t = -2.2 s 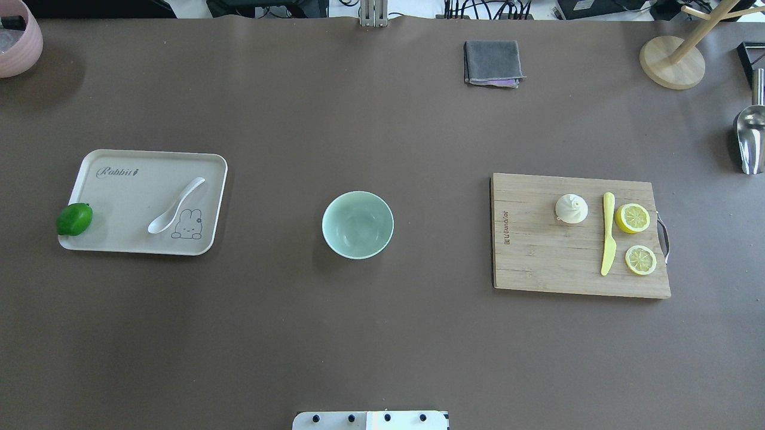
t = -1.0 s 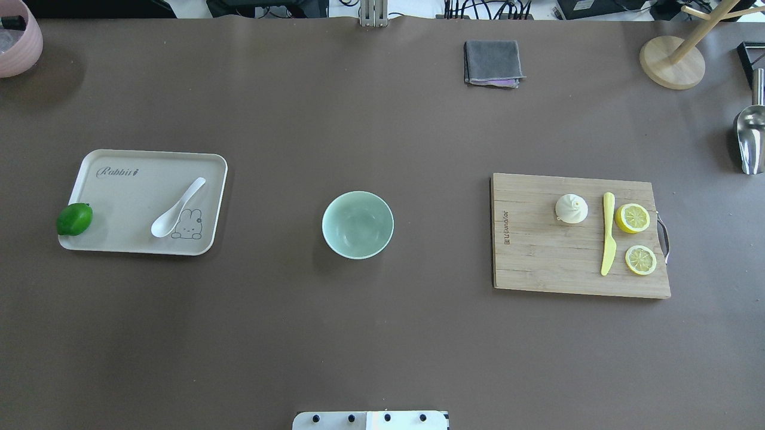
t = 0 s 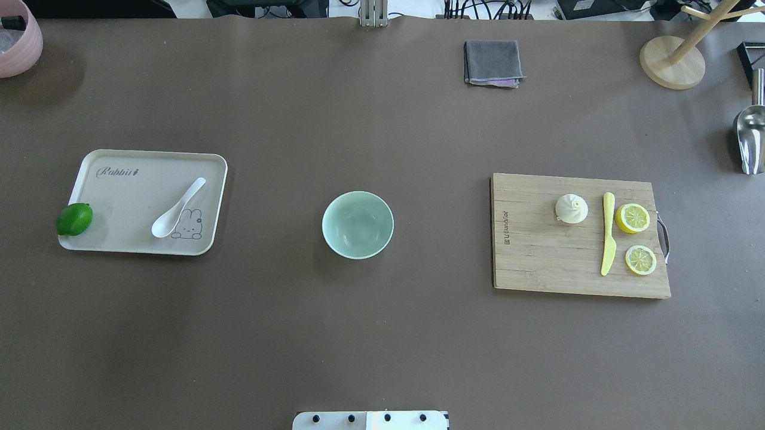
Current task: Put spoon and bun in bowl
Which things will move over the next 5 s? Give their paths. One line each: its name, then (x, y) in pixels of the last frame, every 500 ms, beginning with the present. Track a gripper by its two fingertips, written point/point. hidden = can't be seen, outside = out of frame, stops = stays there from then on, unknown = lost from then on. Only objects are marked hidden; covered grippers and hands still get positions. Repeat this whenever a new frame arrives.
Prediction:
white ceramic spoon: (176, 209) (176, 209) (176, 209) (174, 208) (175, 208) (176, 209) (176, 209) (175, 209) (174, 208) (173, 197) (185, 167)
robot's left gripper: outside outside outside outside/(37, 138) (91, 138)/(126, 153) (156, 163)/(189, 179) (172, 176)/(205, 192) (179, 184)/(203, 196) (187, 192)/(194, 196) (179, 181)/(185, 183) (197, 143)/(204, 143)
robot's right gripper: outside outside outside outside (736, 157)/outside (694, 166)/(733, 157) (663, 167)/(701, 159) (647, 168)/(685, 161) (645, 168)/(683, 161) (624, 171)/(664, 165) (571, 194)/(612, 189)

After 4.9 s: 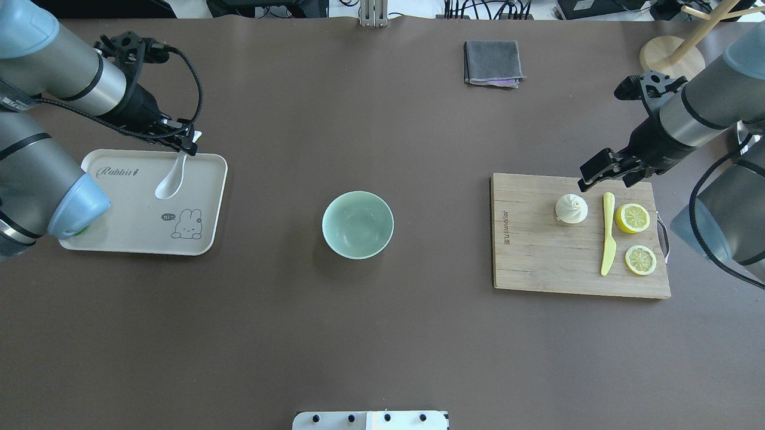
white ceramic spoon: (177, 170) (214, 159) (236, 167) (275, 180) (327, 196) (341, 205) (356, 214) stops
white steamed bun: (571, 209) (571, 209) (571, 209) (567, 206) (555, 200) (543, 198) (531, 196) (485, 202) (426, 210) (390, 210) (367, 209)
robot's left gripper: (187, 150)/(195, 151) (221, 137)/(229, 137) (242, 145)/(250, 145) (278, 158)/(287, 158) (331, 169)/(340, 168) (350, 174)/(358, 173) (357, 193)/(365, 192) (321, 172)/(363, 168) (212, 117)/(254, 128) (122, 97)/(168, 109) (101, 102)/(148, 114)
robot's right gripper: (581, 188)/(622, 183) (554, 209)/(593, 202) (557, 214)/(585, 209) (559, 208)/(568, 206) (545, 200)/(554, 199) (537, 200)/(544, 199) (525, 196)/(531, 195) (489, 196)/(496, 196) (424, 208)/(431, 208) (385, 208)/(392, 208) (362, 208)/(370, 208)

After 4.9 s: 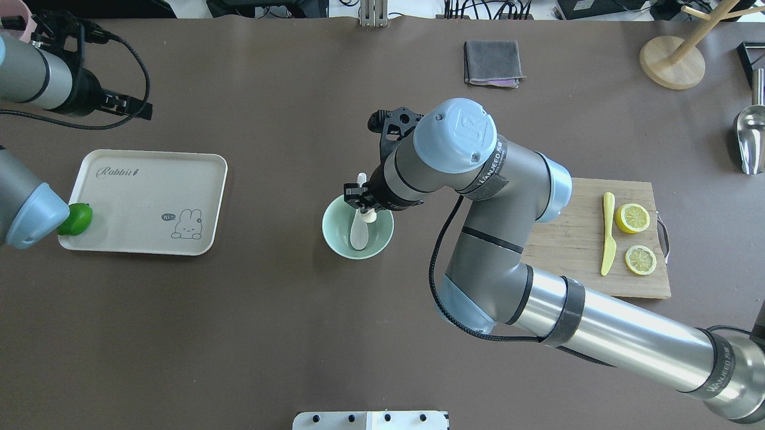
white steamed bun: (368, 209) (360, 207) (364, 210) (362, 241) (362, 241) (363, 240) (363, 240) (363, 240) stops
robot's left gripper: (102, 102)/(149, 114) (100, 102)/(146, 113) (97, 103)/(144, 114) (96, 103)/(142, 114) (88, 96)/(135, 106) (41, 88)/(91, 99) outside outside outside outside outside
robot's right gripper: (365, 208)/(372, 208) (357, 207)/(364, 207) (339, 203)/(375, 204) (353, 203)/(400, 205) (422, 186)/(469, 186) (571, 181)/(617, 179) (705, 163)/(753, 162) outside outside outside outside

